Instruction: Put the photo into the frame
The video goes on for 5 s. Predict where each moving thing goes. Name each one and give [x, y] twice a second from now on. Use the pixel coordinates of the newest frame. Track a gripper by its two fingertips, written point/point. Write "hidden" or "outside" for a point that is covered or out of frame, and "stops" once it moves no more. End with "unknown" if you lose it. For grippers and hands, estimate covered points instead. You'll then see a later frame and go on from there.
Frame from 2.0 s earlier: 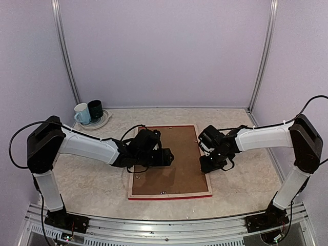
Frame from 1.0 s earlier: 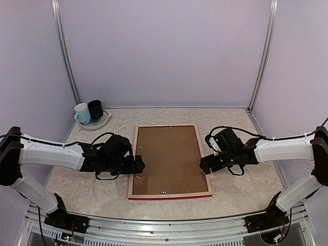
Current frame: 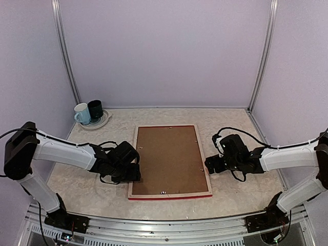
robot's left gripper: [126, 177]/[140, 176] [127, 178]/[140, 177] [130, 178]/[138, 177] [130, 178]/[136, 177] [129, 177]/[136, 177] [125, 177]/[133, 178] [129, 176]/[138, 177] [133, 176]/[143, 177] [132, 176]/[144, 177] [126, 176]/[138, 178] [122, 175]/[133, 176]
robot's right gripper: [205, 163]/[223, 157] [205, 163]/[222, 157] [206, 163]/[222, 157] [205, 163]/[222, 157] [205, 163]/[222, 157] [201, 169]/[217, 163] [196, 173]/[210, 167] [195, 173]/[208, 167] stops

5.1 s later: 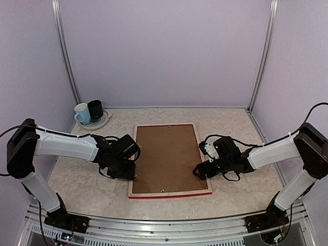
robot's left gripper: [123, 175]/[133, 176] [124, 176]/[135, 177] [126, 176]/[135, 177] [126, 176]/[135, 178] [128, 176]/[137, 177] [130, 177]/[135, 177] [125, 175]/[137, 176] [124, 169]/[137, 170] [124, 147]/[138, 146] stops
robot's right gripper: [193, 173]/[206, 167] [193, 173]/[206, 167] [193, 173]/[206, 167] [193, 173]/[206, 167] [193, 173]/[206, 167] [193, 173]/[206, 167] [193, 173]/[206, 167] [193, 173]/[206, 167] [194, 172]/[209, 165] [197, 166]/[213, 159] [192, 146]/[209, 141]

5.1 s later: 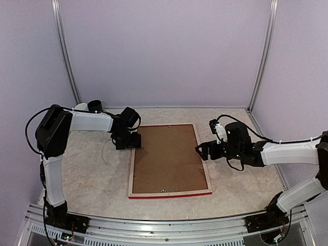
robot's left gripper: [125, 148]/[139, 146] [126, 144]/[141, 143] [127, 146]/[140, 145] [129, 146]/[140, 145] [129, 147]/[140, 146] [130, 147]/[140, 146] [131, 148]/[139, 147] [132, 148]/[137, 148] [131, 148]/[137, 148] [123, 144]/[137, 142] [121, 155]/[139, 151]
robot's right gripper: [196, 148]/[212, 144] [199, 154]/[215, 151] [199, 154]/[215, 151] [199, 154]/[215, 151] [199, 154]/[215, 151] [199, 155]/[215, 152] [199, 155]/[215, 152] [199, 155]/[215, 152] [199, 155]/[215, 152] [199, 155]/[216, 152] [197, 160]/[213, 157]

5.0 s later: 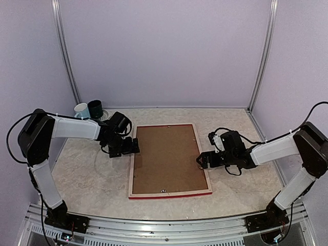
red-edged wooden picture frame: [167, 159] [167, 159] [170, 160] [170, 161] [170, 161] [170, 161] [170, 161] [170, 161] [173, 160] stops
robot's left gripper: [121, 155]/[139, 151] [132, 151]/[149, 147] [141, 144]/[157, 139] [146, 139]/[162, 134] [121, 138]/[139, 129] [116, 178]/[134, 169] [123, 185]/[140, 175] [128, 184]/[145, 174] [132, 181]/[148, 171] [127, 176]/[143, 165] [126, 168]/[141, 157]
robot's right gripper: [197, 160]/[213, 157] [191, 163]/[204, 161] [191, 177]/[205, 174] [188, 186]/[204, 182] [208, 141]/[225, 141] [214, 120]/[230, 122] [211, 122]/[224, 125] [210, 126]/[222, 129] [210, 136]/[221, 139] [211, 142]/[223, 145] [208, 154]/[220, 154]

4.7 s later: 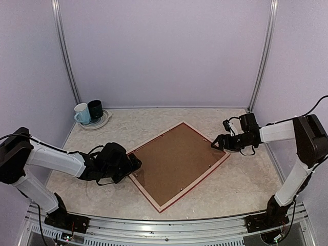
robot's left gripper: [126, 173]/[141, 162] [126, 166]/[141, 155] [124, 163]/[139, 153] [127, 161]/[142, 152] [128, 153]/[143, 144] [129, 149]/[144, 141] [118, 147]/[134, 139] [119, 157]/[136, 154] [120, 160]/[134, 157] [121, 159]/[135, 157] [123, 158]/[135, 157]
robot's right gripper: [211, 146]/[223, 147] [209, 155]/[222, 155] [215, 140]/[229, 141] [211, 151]/[225, 151] [211, 165]/[226, 164] [212, 173]/[226, 172] [217, 142]/[234, 142] [216, 148]/[233, 147] [217, 148]/[233, 148] stops

